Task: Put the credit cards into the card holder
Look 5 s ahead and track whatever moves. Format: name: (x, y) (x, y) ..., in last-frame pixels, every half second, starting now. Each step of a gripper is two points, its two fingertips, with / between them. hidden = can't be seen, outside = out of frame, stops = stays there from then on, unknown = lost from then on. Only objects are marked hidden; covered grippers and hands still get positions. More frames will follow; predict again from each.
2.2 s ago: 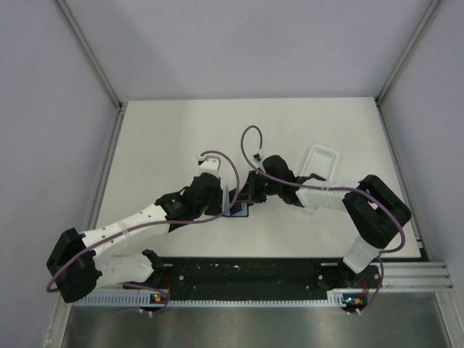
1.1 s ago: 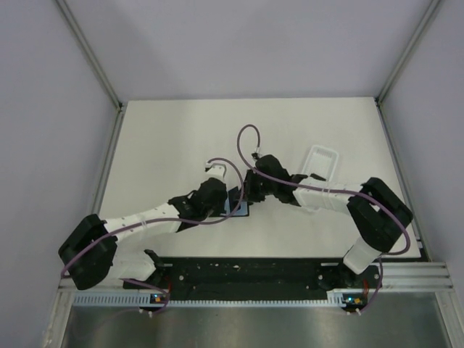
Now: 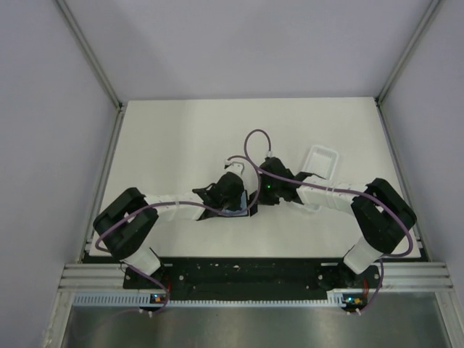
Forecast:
black credit card: (253, 204) (254, 203) (255, 202) (249, 192) (237, 197) (236, 203) (237, 204) (236, 203) (231, 201) (227, 198) (224, 198)
robot's left gripper: (239, 201)/(239, 201) (231, 202)/(231, 202) (218, 207)/(218, 207) (216, 209)/(216, 209) (216, 209)/(216, 209) (216, 209)/(216, 209) (206, 201)/(206, 201) (218, 189)/(218, 189) (215, 203)/(215, 203) (207, 204)/(207, 204) (201, 207)/(201, 207)
robot's right gripper: (255, 202)/(255, 202) (256, 201)/(256, 201) (256, 200)/(257, 200) (253, 190)/(253, 190) (237, 197)/(237, 197) (236, 202)/(236, 203) (238, 203)/(239, 203) (239, 203)/(239, 203) (247, 191)/(247, 191) (227, 196)/(227, 196) (223, 197)/(224, 197)

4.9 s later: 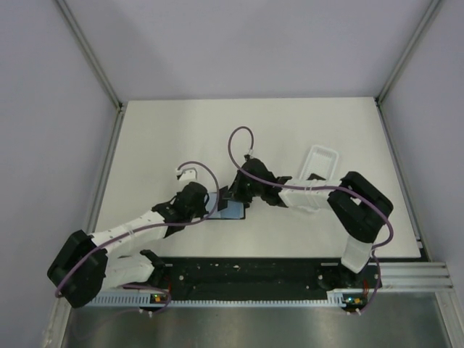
black card holder with blue sleeves: (223, 206) (223, 206) (228, 206) (235, 208) stops
black credit card: (223, 198) (225, 201) (230, 204) (238, 206) (239, 207) (238, 208) (236, 208) (234, 207) stops
robot's left gripper: (202, 205)/(202, 205) (200, 210)/(200, 210) (205, 209)/(205, 209) (213, 213)/(213, 213) stops
robot's right gripper: (224, 197)/(224, 197) (225, 200)/(226, 200) (231, 203)/(231, 203) (240, 206)/(240, 206) (240, 202)/(240, 202) (239, 206)/(239, 206) (238, 205)/(238, 205) (236, 205)/(236, 205) (231, 206)/(231, 206) (229, 205)/(235, 206) (241, 204)/(243, 204)

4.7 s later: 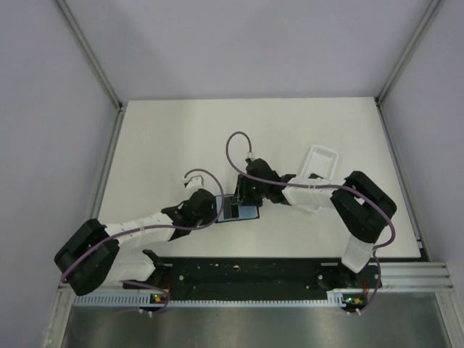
robot's right gripper: (232, 203)/(239, 204) (241, 201)/(241, 201) (239, 204)/(239, 204) (232, 207)/(232, 207) (235, 205)/(235, 205) (238, 204)/(239, 204) (242, 204)/(242, 204) (245, 202)/(245, 202) (240, 203)/(241, 203) stops

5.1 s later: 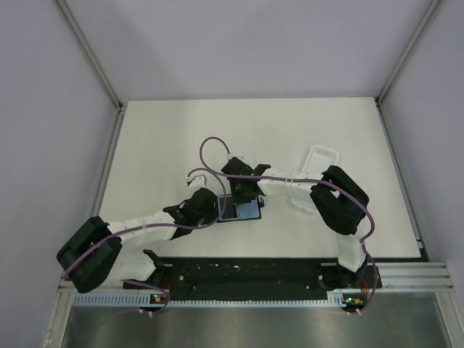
robot's left gripper: (215, 213)/(215, 213) (216, 213)/(216, 213) (214, 215)/(214, 215) (200, 209)/(214, 207) (192, 199)/(207, 197) (200, 200)/(200, 200) (202, 201)/(202, 201) stops
robot's right gripper: (236, 204)/(236, 203) (234, 204)/(234, 204) (232, 193)/(237, 192) (271, 179)/(285, 179) (261, 191)/(264, 190) (258, 196)/(261, 196) (278, 186)/(287, 187) (306, 179)/(319, 185) (307, 175)/(318, 180) (308, 181)/(320, 185) (309, 180)/(317, 183)

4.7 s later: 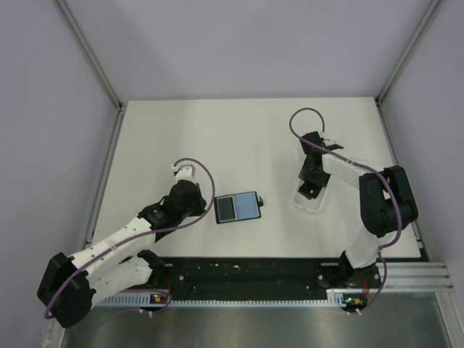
white plastic tray: (315, 178) (316, 179) (317, 179) (317, 179) (317, 179) (317, 179) (317, 179) (315, 179) (306, 178) (291, 182) (284, 185)
black credit card with gold chip: (312, 186) (313, 188) (314, 189) (314, 189) (315, 189) (316, 189) (316, 189) (315, 189) (306, 187) (292, 189) (285, 192)
black credit card: (310, 187) (312, 188) (313, 189) (313, 189) (314, 189) (314, 189) (315, 190) (313, 189) (305, 189) (290, 192) (283, 194)
robot's left gripper: (204, 203)/(204, 203) (204, 203)/(204, 203) (204, 203)/(204, 203) (205, 204)/(205, 204) (208, 200)/(208, 200) (222, 187)/(223, 187) (250, 172)/(255, 172) (252, 174)/(257, 174) (250, 174)/(257, 175) (252, 176)/(265, 178) (259, 188)/(269, 190)
robot's right gripper: (307, 180)/(319, 185) (310, 179)/(315, 181) (317, 180)/(317, 180) (313, 179)/(322, 182) (312, 182)/(317, 184) (314, 181)/(320, 183) (329, 174)/(341, 180) (324, 187)/(330, 189) (320, 187)/(321, 188) (299, 189)/(300, 189) (294, 190)/(295, 190)

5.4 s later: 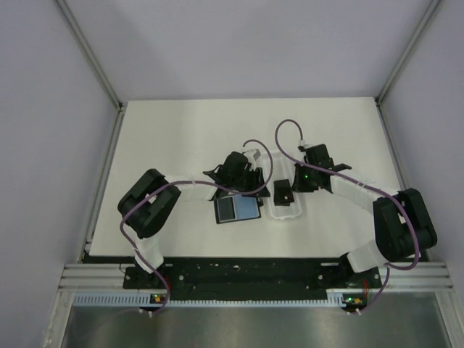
black credit card with gold chip: (283, 192) (284, 194) (283, 198) (276, 204) (276, 205) (276, 205) (276, 205) (275, 205) (273, 204) (271, 203) (270, 202)
black credit card: (282, 194) (282, 196) (281, 200) (276, 204) stops
robot's right gripper: (292, 189)/(294, 189) (291, 188)/(297, 188) (287, 182)/(296, 182) (290, 178)/(302, 178) (276, 181)/(284, 181) (274, 193)/(284, 194) (276, 200)/(287, 201) (275, 202)/(285, 203) (275, 201)/(280, 201) (274, 197)/(277, 198) (269, 197)/(271, 197)

